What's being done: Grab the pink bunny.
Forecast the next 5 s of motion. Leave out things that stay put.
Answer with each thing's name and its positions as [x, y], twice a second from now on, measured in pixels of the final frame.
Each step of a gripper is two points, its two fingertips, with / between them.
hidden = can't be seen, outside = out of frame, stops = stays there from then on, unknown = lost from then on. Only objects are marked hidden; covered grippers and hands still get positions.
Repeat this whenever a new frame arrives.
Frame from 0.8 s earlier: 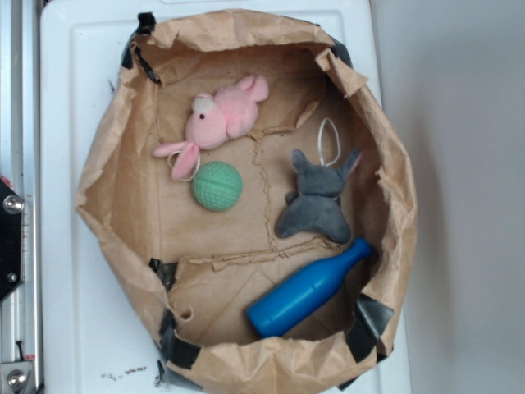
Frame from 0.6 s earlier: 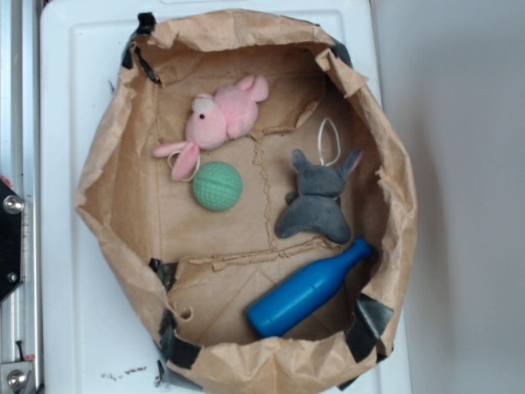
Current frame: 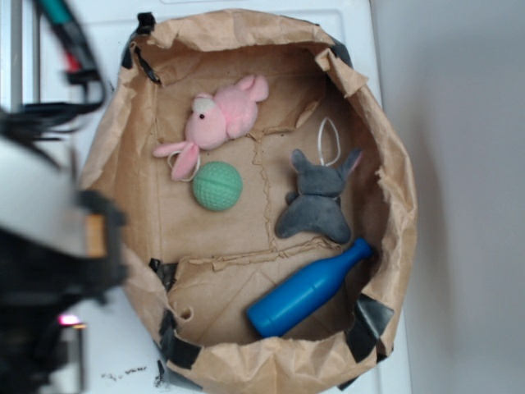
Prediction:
black robot gripper: outside outside [159, 142]/[215, 161] [179, 148]/[233, 165] [157, 154]/[205, 179] [188, 145]/[230, 165] [185, 130]/[230, 148] [200, 122]/[243, 129] [214, 114]/[256, 110] [219, 117]/[260, 110] [214, 122]/[250, 114]

